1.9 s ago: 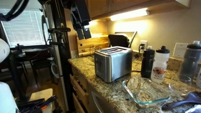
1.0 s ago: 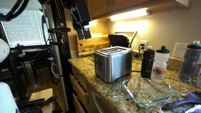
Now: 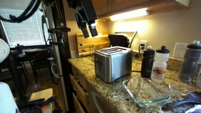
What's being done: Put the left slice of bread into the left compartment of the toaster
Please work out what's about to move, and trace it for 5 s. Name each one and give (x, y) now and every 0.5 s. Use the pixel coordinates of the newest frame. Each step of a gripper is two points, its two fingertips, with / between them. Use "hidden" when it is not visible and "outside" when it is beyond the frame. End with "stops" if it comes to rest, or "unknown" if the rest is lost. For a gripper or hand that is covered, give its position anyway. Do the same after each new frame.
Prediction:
gripper: (95, 36)/(88, 37) (101, 37)/(93, 39) (105, 40)/(97, 40) (110, 41)/(101, 41) (115, 44)/(105, 43) (120, 47)/(110, 46) (125, 50)/(114, 48) (127, 53)/(117, 50) (128, 58)/(119, 54) (130, 61)/(121, 57) (132, 64)/(123, 59)

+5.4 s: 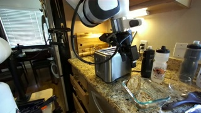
slice of bread: (134, 84) (134, 84) (134, 84) (134, 84) (134, 84) (134, 84) (134, 84) (134, 84) (134, 84) (135, 83) (135, 78)
gripper: (133, 67)/(124, 61) (135, 70)/(126, 64) (136, 72)/(128, 65) (138, 75)/(129, 68) (139, 78)/(131, 71) (139, 79)/(130, 72) (138, 80)/(130, 72) (138, 82)/(130, 75) (136, 81)/(132, 78) (135, 79)/(134, 78) (135, 74)/(133, 73)

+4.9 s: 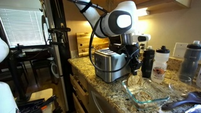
slice of bread: (135, 79) (133, 71) (130, 62) (126, 54) (122, 46) (118, 41) (114, 40) (110, 39) (106, 40) (102, 42) (97, 44)
gripper: (135, 75)/(133, 74) (134, 68)/(133, 67) (130, 59)/(128, 58) (124, 52)/(123, 51) (120, 41)/(119, 41) (117, 36)/(116, 36) (114, 36)/(112, 36) (110, 35)/(109, 35) (106, 35)/(105, 35) (98, 37)/(97, 37) (97, 40)/(96, 40)

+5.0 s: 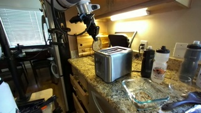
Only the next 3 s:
slice of bread: (97, 44) (99, 42) (104, 41) (107, 42) (107, 42) (108, 43) hidden
gripper: (97, 40)/(96, 40) (99, 39)/(98, 39) (104, 37)/(103, 37) (106, 38)/(105, 38) (107, 38)/(106, 38) (108, 39)/(106, 39) (109, 39)/(105, 39)

